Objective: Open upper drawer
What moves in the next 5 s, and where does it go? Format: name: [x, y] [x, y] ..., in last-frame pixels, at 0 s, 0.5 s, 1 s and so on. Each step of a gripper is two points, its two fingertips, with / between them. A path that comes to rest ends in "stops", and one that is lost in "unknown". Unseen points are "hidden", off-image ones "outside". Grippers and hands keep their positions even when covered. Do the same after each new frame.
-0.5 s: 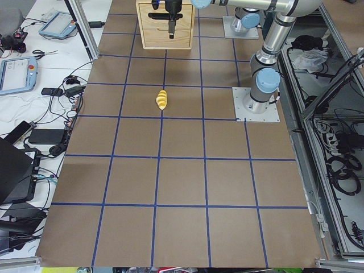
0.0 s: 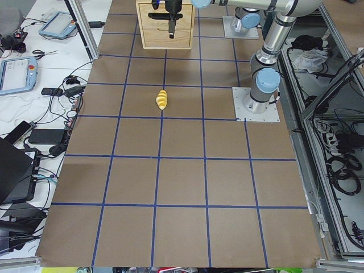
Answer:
wooden drawer with black handle: [166, 10] [166, 10] [166, 10] [166, 10] [166, 10] [166, 10] [166, 10] [165, 12] [165, 18] [165, 23] [165, 27]
black gripper: [172, 38]/[172, 35] [172, 38]/[172, 35] [171, 38]/[171, 35] [171, 38]/[171, 35] [166, 33]/[166, 30] [161, 28]/[161, 25] [161, 31]/[161, 28] [161, 36]/[161, 33] [160, 43]/[160, 40] [158, 51]/[158, 48] [161, 51]/[161, 48]

